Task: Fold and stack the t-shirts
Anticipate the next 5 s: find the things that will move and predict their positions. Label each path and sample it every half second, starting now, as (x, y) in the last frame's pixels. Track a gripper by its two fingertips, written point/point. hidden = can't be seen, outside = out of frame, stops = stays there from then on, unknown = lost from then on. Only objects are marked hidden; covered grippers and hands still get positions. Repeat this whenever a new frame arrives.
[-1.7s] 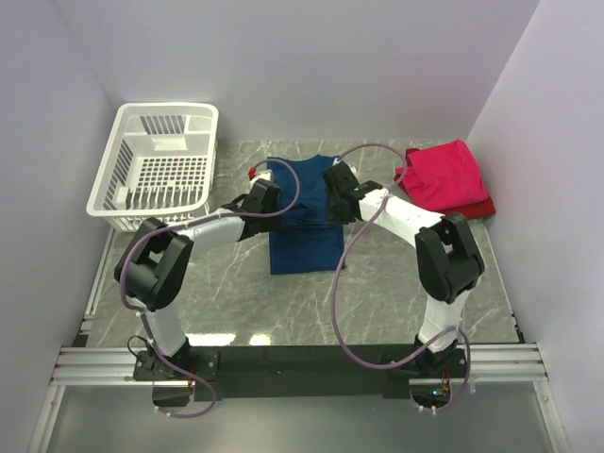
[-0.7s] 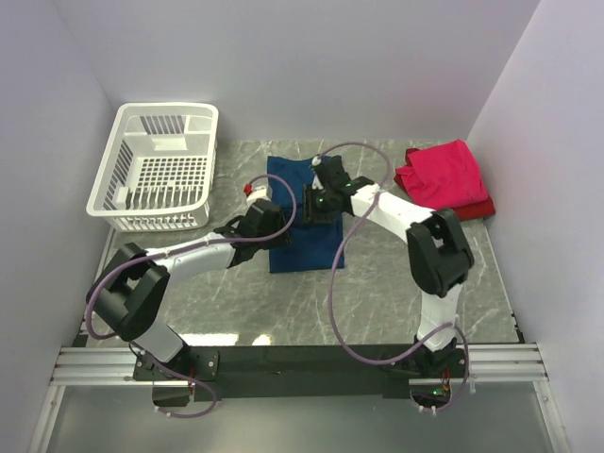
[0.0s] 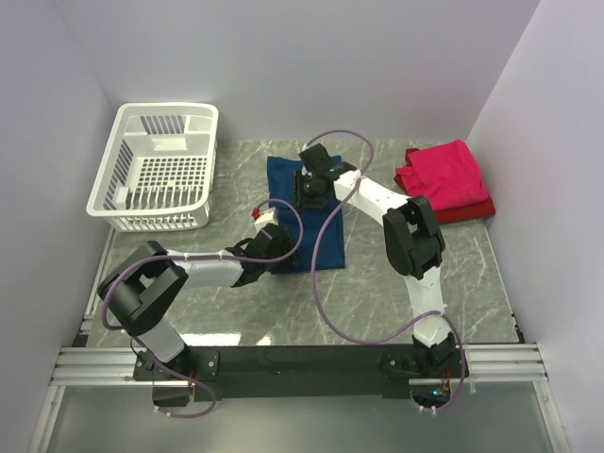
blue t-shirt with cartoon print: (306, 215) (306, 215) (306, 215) (306, 215) (305, 215) (309, 221) (322, 245) (325, 272) (326, 287) (327, 282) (329, 272)
robot's left gripper: (286, 260)/(299, 257) (280, 258)/(294, 255) (267, 271)/(281, 268) (265, 272)/(279, 269) (272, 270)/(277, 269) (275, 270)/(275, 270) (276, 300)/(276, 300) (282, 325)/(282, 325) (288, 333)/(288, 333) (293, 307)/(293, 307) (294, 273)/(294, 273)
robot's right gripper: (294, 209)/(304, 209) (320, 219)/(333, 219) (335, 248)/(348, 249) (336, 259)/(349, 260) (334, 261)/(346, 262) (337, 268)/(337, 268) (345, 298)/(345, 298) (352, 329)/(352, 329) (355, 336)/(355, 336) (364, 305)/(364, 305) (362, 275)/(362, 275)

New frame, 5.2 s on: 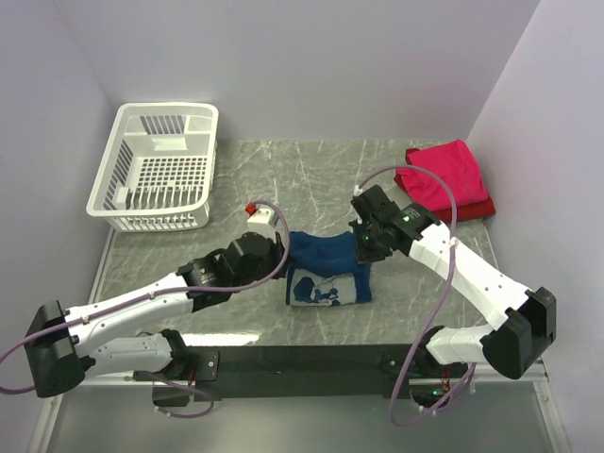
blue t-shirt with cartoon print: (329, 268) (330, 266) (330, 264) (331, 262) (331, 261) (331, 261) (331, 261) (331, 261) (332, 260) (340, 244) (385, 202)
robot's left gripper: (292, 257)/(292, 257) (293, 240)/(293, 240) (298, 230)/(298, 230) (291, 219)/(299, 219) (302, 220)/(313, 221) (317, 258)/(327, 259) (308, 269)/(318, 269) (309, 268)/(319, 269) (310, 267)/(320, 267) (287, 238)/(302, 237) (271, 246)/(286, 245)
robot's right gripper: (360, 261)/(360, 261) (359, 249)/(359, 249) (362, 245)/(362, 245) (366, 230)/(382, 231) (359, 231)/(375, 234) (352, 264)/(371, 268) (347, 269)/(366, 274) (338, 261)/(352, 266) (342, 264)/(342, 264) (354, 242)/(355, 242) (389, 196)/(391, 196)

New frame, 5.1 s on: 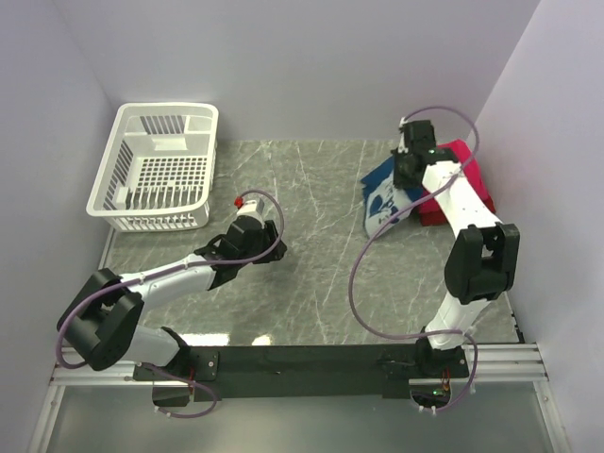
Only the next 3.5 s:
blue t-shirt with cartoon print: (395, 193) (425, 165) (438, 167) (441, 168) (446, 174) stops
robot's left gripper: (271, 249)/(285, 248) (269, 258)/(283, 257) (269, 260)/(284, 258) (269, 260)/(284, 258) (269, 261)/(283, 259) (264, 254)/(279, 252) (254, 242)/(270, 241) (244, 240)/(259, 238)
robot's right gripper: (399, 185)/(401, 185) (432, 155)/(434, 155) (449, 156)/(451, 156) (459, 157)/(461, 157) (449, 155)/(476, 162) (436, 161)/(466, 172) (367, 214)/(396, 220) (358, 228)/(387, 233)

